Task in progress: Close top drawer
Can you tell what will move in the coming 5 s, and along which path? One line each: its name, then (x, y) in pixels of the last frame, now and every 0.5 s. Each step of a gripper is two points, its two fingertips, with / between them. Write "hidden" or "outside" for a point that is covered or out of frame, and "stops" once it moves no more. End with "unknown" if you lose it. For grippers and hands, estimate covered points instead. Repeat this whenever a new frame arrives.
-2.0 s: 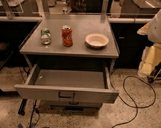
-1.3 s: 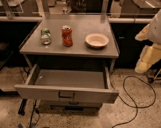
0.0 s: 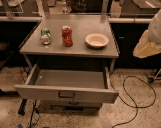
robot gripper with yellow fingers: (134, 52)/(135, 54) (129, 67)/(130, 69) (120, 84)/(121, 87) (119, 87)/(119, 89) (113, 93)/(113, 95) (108, 95)/(108, 97) (103, 98)/(103, 101) (101, 98)/(101, 100) (99, 96)/(99, 98) (98, 94)/(98, 96) (98, 94)/(98, 96)

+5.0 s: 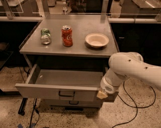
grey top drawer: (69, 82) (69, 81) (70, 77) (70, 73) (70, 73) (70, 73) (70, 73) (70, 73) (70, 73) (70, 73) (71, 70)
robot gripper with yellow fingers: (98, 94)/(98, 96) (99, 91)/(97, 100) (101, 85)/(97, 107) (102, 82)/(96, 107) (100, 86)/(97, 101) (98, 90)/(97, 95) (96, 88)/(95, 90) (94, 85)/(93, 87) (93, 83)/(93, 86) (93, 83)/(93, 86) (95, 79)/(92, 92)

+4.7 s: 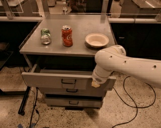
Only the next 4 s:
grey top drawer: (70, 73) (71, 68) (71, 66) stops
robot gripper with yellow fingers: (93, 83)/(93, 86) (96, 76)/(91, 95) (96, 74)/(91, 97) (95, 77)/(91, 93) (93, 80)/(92, 87) (92, 79)/(92, 81) (92, 77)/(91, 79) (92, 76)/(91, 79) (92, 75)/(91, 80)

